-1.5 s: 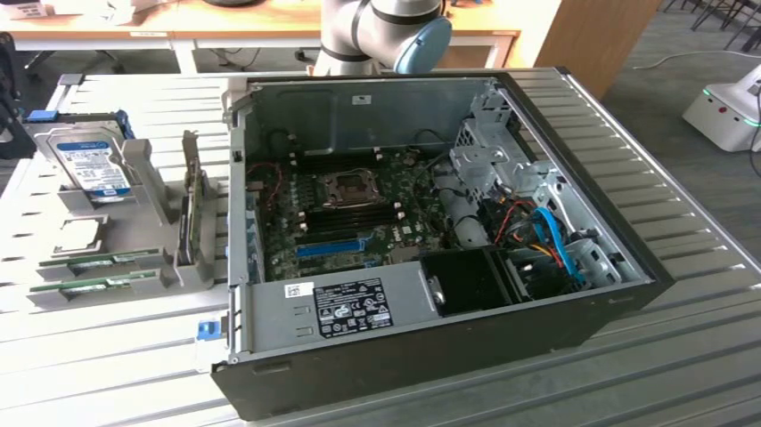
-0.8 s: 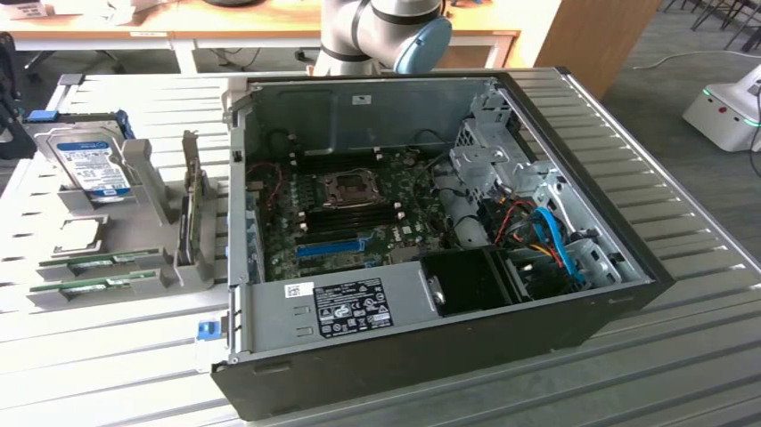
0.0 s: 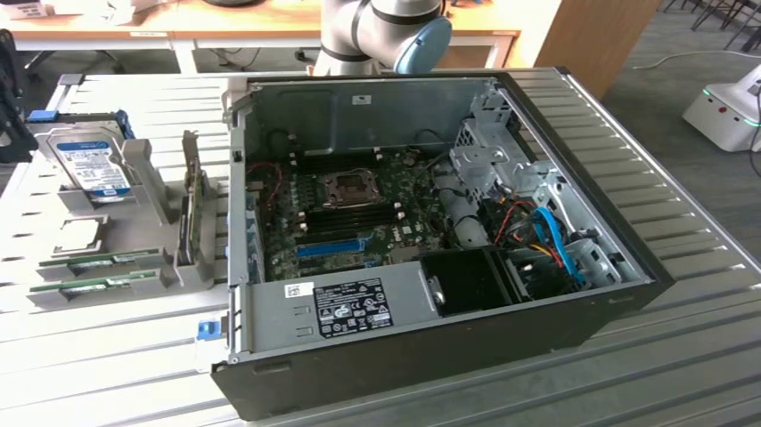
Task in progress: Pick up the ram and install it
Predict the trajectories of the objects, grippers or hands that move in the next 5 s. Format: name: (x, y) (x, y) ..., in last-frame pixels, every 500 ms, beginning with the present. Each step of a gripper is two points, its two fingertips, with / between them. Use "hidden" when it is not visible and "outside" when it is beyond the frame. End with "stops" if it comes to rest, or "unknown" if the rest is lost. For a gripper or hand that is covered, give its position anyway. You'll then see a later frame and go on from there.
black two-finger gripper: (15, 160)/(21, 147) (15, 160)/(21, 147) (15, 160)/(21, 147) (16, 162)/(23, 149) (21, 168)/(27, 154) (26, 174)/(32, 160) (31, 180)/(37, 167) (36, 186)/(42, 173) (41, 192)/(46, 179) (46, 198)/(51, 184) (50, 204)/(55, 190)

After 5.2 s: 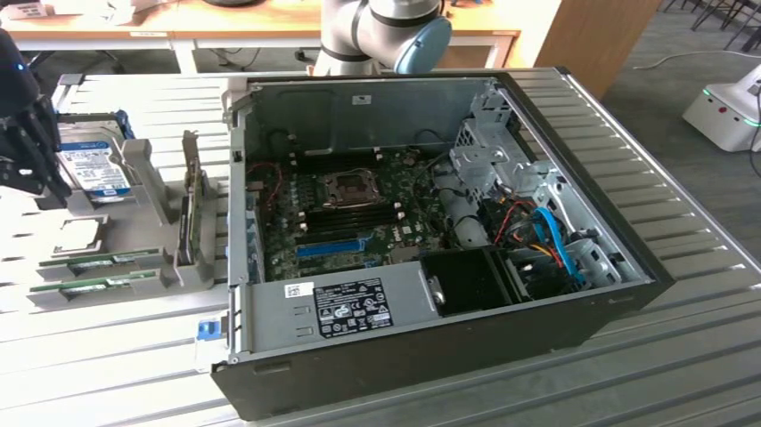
black two-finger gripper: (52, 206)/(57, 192) (56, 211)/(61, 197) (61, 216)/(64, 202) (64, 221)/(68, 207) (67, 225)/(71, 211) (70, 230)/(74, 215) (73, 234)/(77, 219) (76, 237)/(80, 223) (78, 242)/(81, 227) (79, 246)/(83, 231) (81, 250)/(85, 235)

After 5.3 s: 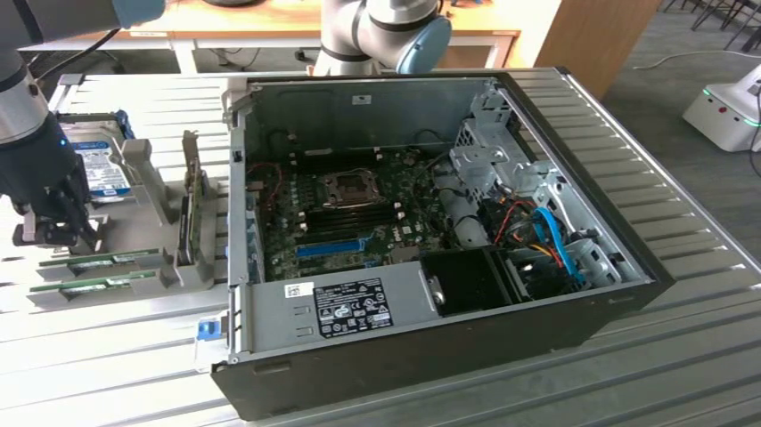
black two-finger gripper: (82, 253)/(86, 237) (82, 255)/(85, 239) (81, 257)/(84, 242) (80, 260)/(84, 244) (79, 262)/(83, 247) (78, 265)/(82, 250) (77, 268)/(81, 253) (76, 272)/(80, 256) stops

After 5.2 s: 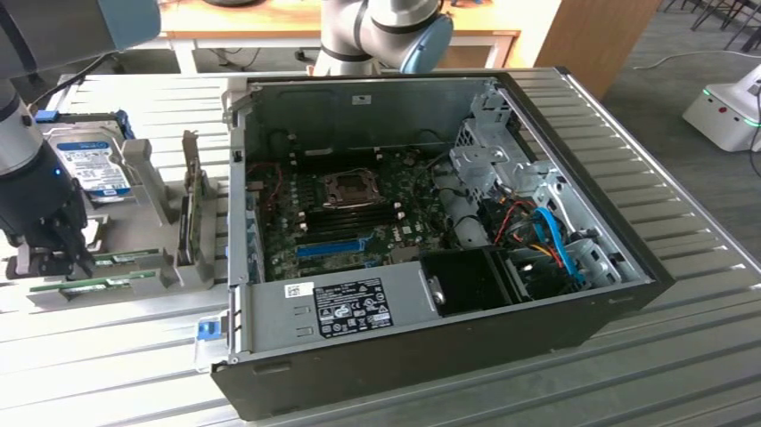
black two-finger gripper: (78, 278)/(82, 261) (81, 280)/(85, 263) (83, 282)/(87, 266) (85, 283)/(88, 267) (86, 284)/(89, 268) (87, 285)/(91, 269) (89, 286)/(93, 269) (93, 285)/(97, 269) (97, 285)/(100, 268) stops

